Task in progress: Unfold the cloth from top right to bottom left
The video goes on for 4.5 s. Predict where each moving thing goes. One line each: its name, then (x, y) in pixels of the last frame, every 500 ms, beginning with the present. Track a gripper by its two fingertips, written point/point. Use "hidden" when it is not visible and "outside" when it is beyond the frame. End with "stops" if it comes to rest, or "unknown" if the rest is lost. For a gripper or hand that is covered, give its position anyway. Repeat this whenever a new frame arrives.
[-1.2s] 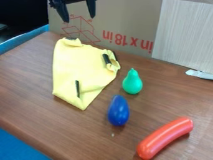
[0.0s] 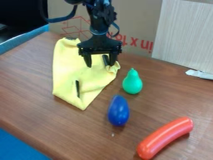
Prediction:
yellow cloth with black tabs: (83, 70) (83, 70) (84, 71) (81, 71) (75, 71) (62, 70) (43, 67) (26, 64) (22, 66) (20, 67)
black robot gripper: (90, 67)/(112, 66) (96, 68)/(112, 66) (103, 68)/(112, 67) (98, 63)/(104, 61) (84, 55)/(89, 53) (59, 51)/(65, 49) (30, 48)/(37, 46) (4, 40)/(9, 39) outside outside

